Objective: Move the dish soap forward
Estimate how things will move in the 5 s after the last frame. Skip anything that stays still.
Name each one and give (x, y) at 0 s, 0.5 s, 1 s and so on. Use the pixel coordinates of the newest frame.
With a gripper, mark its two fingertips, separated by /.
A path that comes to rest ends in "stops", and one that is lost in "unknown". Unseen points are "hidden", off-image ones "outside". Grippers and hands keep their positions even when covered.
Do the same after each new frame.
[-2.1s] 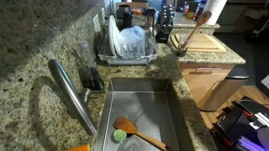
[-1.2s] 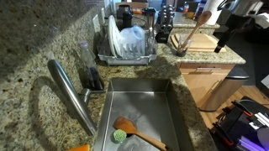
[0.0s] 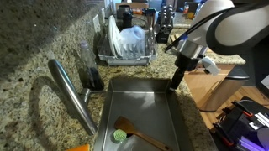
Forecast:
gripper: (173, 84)/(170, 92) (153, 90)/(148, 102) (129, 78)/(119, 88) (120, 75)/(109, 85) (103, 75)/(90, 86) (109, 70)/(97, 79) (98, 62)/(85, 72) (80, 52)/(63, 64) (87, 49)/(71, 59) (92, 51)/(77, 61) (89, 53)/(77, 60)

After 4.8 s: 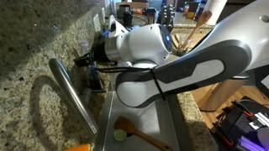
dish soap bottle: (92, 70) (90, 69) (89, 68) (90, 69) (91, 69) (88, 70) (87, 70) (88, 69) (91, 67) (97, 66) (112, 65)
gripper: (91, 52)/(76, 61) (86, 54)/(80, 57) (86, 53)/(85, 53) (88, 53)/(78, 57) (95, 54)/(79, 60) (90, 61)/(74, 70) (89, 62)/(76, 69) (89, 61)/(81, 65) (92, 60)/(87, 63) (96, 58)/(90, 61) (116, 56)/(111, 59)

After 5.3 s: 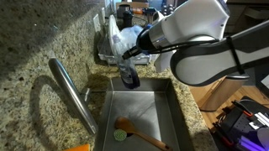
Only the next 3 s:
dish soap bottle: (125, 64) (149, 64) (165, 54) (169, 32) (177, 52) (169, 63) (161, 72)
gripper: (128, 54)/(124, 57) (156, 55)/(153, 58) (165, 40)/(161, 42) (177, 14)/(172, 16) (184, 39)/(180, 40) (182, 36)/(178, 37) (182, 36)/(178, 37)

